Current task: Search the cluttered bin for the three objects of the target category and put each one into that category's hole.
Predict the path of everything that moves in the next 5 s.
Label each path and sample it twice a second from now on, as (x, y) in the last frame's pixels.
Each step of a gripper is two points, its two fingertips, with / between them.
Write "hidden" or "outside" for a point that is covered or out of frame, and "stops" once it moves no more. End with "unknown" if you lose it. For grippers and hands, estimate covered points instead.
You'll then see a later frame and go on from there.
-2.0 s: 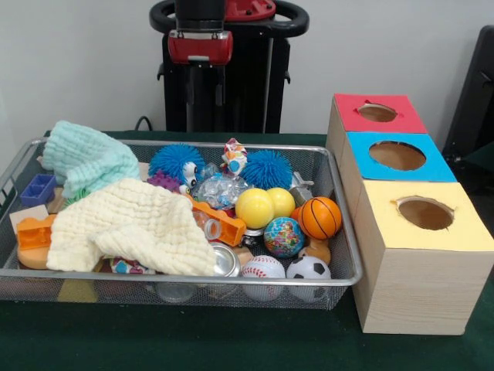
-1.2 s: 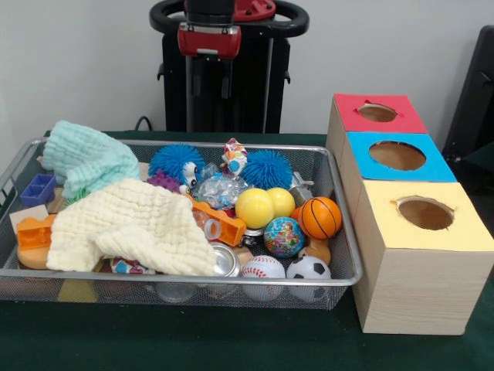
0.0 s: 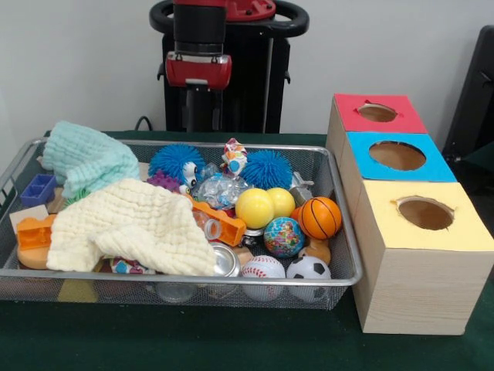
gripper: (211, 126)/(188, 125) (213, 148)/(189, 146) (213, 163)/(188, 161) (217, 179)/(189, 176) (217, 191)/(188, 188) (220, 195)/(192, 192) (226, 193)/(198, 191) (239, 189)/(210, 187) (229, 193)/(203, 191) (239, 188)/(213, 187) (239, 188)/(214, 186)

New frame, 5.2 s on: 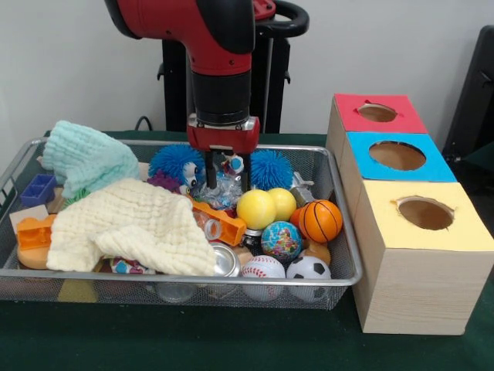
crushed clear plastic bottle: (224, 192) (226, 193) (228, 194) (228, 195) (228, 195) (229, 194) (230, 192) (239, 179) (259, 159) (286, 142) (317, 125)
colorful polka-dot cloth: (232, 162) (232, 164) (231, 166) (231, 167) (230, 167) (229, 167) (231, 164) (241, 155) (246, 149) (245, 150) (241, 151)
gripper: (239, 188)/(214, 187) (241, 193)/(216, 191) (240, 195)/(215, 193) (240, 197)/(215, 195) (226, 197)/(225, 197) (226, 197)/(225, 196) (227, 194)/(226, 194) (233, 174)/(232, 173) (253, 152)/(252, 152) (280, 136)/(279, 136) (313, 118)/(312, 118)

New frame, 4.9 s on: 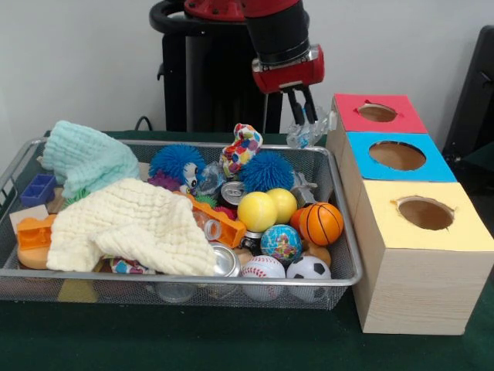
crushed clear plastic bottle: (310, 128) (333, 116) (343, 114) (353, 115) stops
gripper: (306, 121)/(306, 122) (330, 109)/(329, 109) (340, 106)/(339, 106) (354, 101)/(354, 101) (373, 97)/(373, 97) (379, 93)/(379, 93) (382, 91)/(382, 91) (381, 91)/(381, 91) (381, 90)/(381, 90) (376, 90)/(376, 90) (369, 90)/(369, 90)

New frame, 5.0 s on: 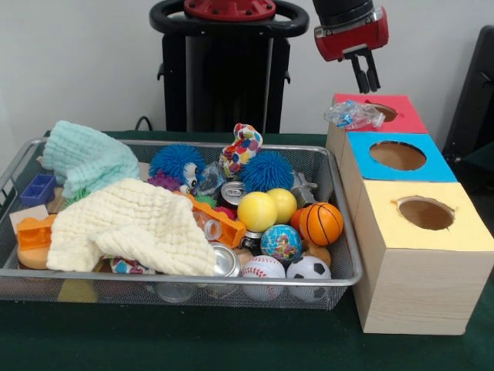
gripper: (368, 90)/(368, 90) (362, 90)/(362, 90) (360, 91)/(360, 91) (358, 93)/(358, 93) (356, 96)/(356, 96) (355, 96)/(345, 98) (360, 95)/(335, 99) (357, 97)/(332, 101) (356, 104)/(331, 107) stops

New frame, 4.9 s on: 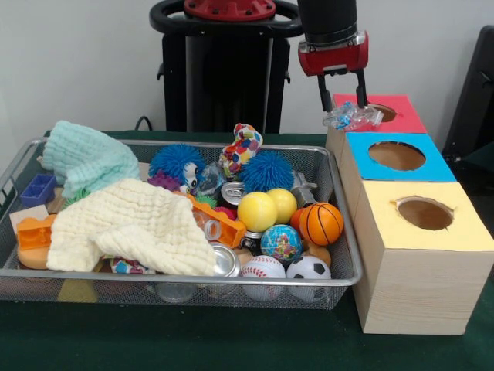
crushed clear plastic bottle: (353, 117) (353, 117) (353, 117) (353, 117) (338, 132) (314, 170) (310, 177) stops
gripper: (355, 106)/(330, 109) (353, 106)/(332, 109) (353, 106)/(332, 109) (353, 106)/(331, 109) (338, 106)/(338, 106) (339, 99)/(339, 99) (342, 97)/(342, 97) (340, 107)/(340, 107) (332, 119)/(332, 119) (329, 127)/(329, 127) (328, 129)/(328, 129)

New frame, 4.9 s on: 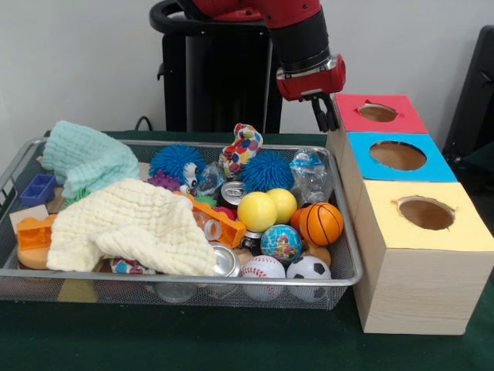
gripper: (328, 129)/(328, 129) (323, 132)/(323, 132) (316, 136)/(316, 136) (313, 136)/(311, 137) (319, 135)/(296, 139) (315, 136)/(292, 139) (317, 138)/(294, 141) (320, 144)/(298, 147) (316, 147)/(294, 150) (317, 152)/(295, 155) (320, 153)/(298, 156)

